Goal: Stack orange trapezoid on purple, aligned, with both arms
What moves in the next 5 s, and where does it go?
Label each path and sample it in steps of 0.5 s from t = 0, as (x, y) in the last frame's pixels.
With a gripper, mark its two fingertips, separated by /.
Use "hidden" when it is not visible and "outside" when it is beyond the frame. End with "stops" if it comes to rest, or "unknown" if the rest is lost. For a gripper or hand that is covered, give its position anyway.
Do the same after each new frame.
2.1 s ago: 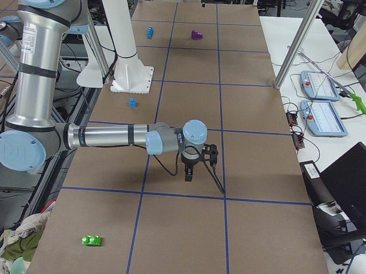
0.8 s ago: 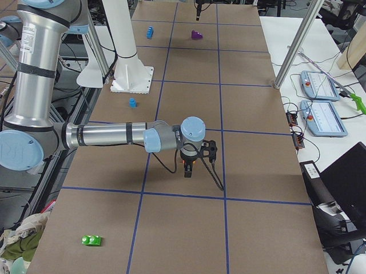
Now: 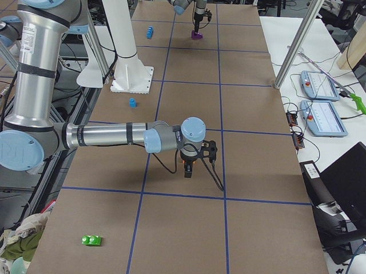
purple trapezoid block: (197, 35) (198, 36) (200, 37) (200, 40) (197, 55) (198, 67) (199, 76) (199, 78) stops
robot's left gripper: (195, 30)/(194, 36) (193, 34)/(193, 38) (194, 35)/(194, 37) (197, 39)/(198, 41) (192, 54)/(192, 56) (194, 68)/(193, 71) (195, 75)/(195, 78) (195, 76)/(195, 79) (195, 77)/(194, 80) (195, 74)/(195, 79) (197, 63)/(198, 70)
robot's right gripper: (188, 156)/(187, 174) (188, 156)/(187, 174) (188, 156)/(187, 174) (188, 155)/(187, 174) (188, 155)/(187, 173) (188, 154)/(188, 172) (188, 154)/(188, 172) (188, 154)/(188, 172) (188, 154)/(187, 172) (188, 151)/(188, 168) (188, 145)/(190, 161)

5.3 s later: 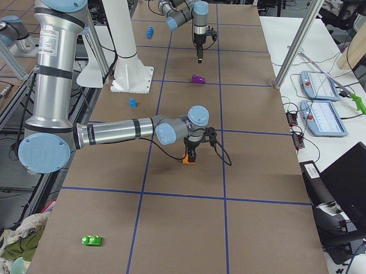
orange trapezoid block: (189, 160) (189, 160) (189, 159) (191, 151) (193, 143) (194, 127) (193, 93) (193, 76) (193, 70) (194, 72) (194, 74)
robot's left gripper: (198, 57)/(199, 64) (198, 55)/(200, 61) (198, 55)/(200, 61) (199, 55)/(201, 61) (199, 54)/(201, 60) (203, 46)/(203, 53) (205, 34)/(203, 40) stops
robot's right gripper: (188, 144)/(190, 160) (187, 149)/(188, 164) (187, 149)/(187, 163) (188, 152)/(189, 166) (188, 155)/(188, 160) (196, 124)/(196, 129) (194, 88)/(193, 92) (191, 70)/(190, 73) (193, 70)/(192, 73) (193, 73)/(193, 76) (193, 75)/(193, 78)

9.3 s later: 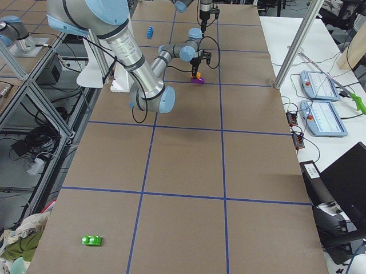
robot's left gripper: (204, 31)/(202, 37) (204, 31)/(202, 37) (204, 31)/(202, 37) (203, 31)/(202, 37) (203, 31)/(201, 37) (203, 31)/(201, 37) (203, 31)/(201, 37) (202, 28)/(200, 34) (203, 19)/(199, 25) (205, 7)/(201, 12) outside/(202, 1)
robot's right gripper: (195, 76)/(195, 79) (195, 77)/(194, 80) (194, 77)/(194, 80) (194, 77)/(193, 81) (194, 78)/(193, 81) (195, 74)/(193, 81) (197, 68)/(195, 77) (196, 73)/(195, 83) (197, 93)/(196, 104) (199, 122)/(200, 135) (191, 159)/(195, 177)

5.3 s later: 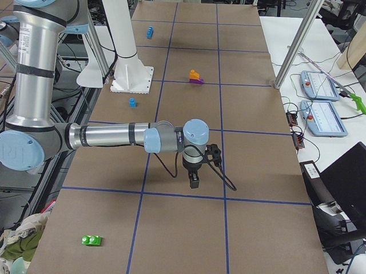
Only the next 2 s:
robot's right gripper: (189, 167)/(192, 185) (186, 167)/(190, 185) (186, 165)/(190, 184) (189, 159)/(194, 177) (194, 149)/(200, 168)

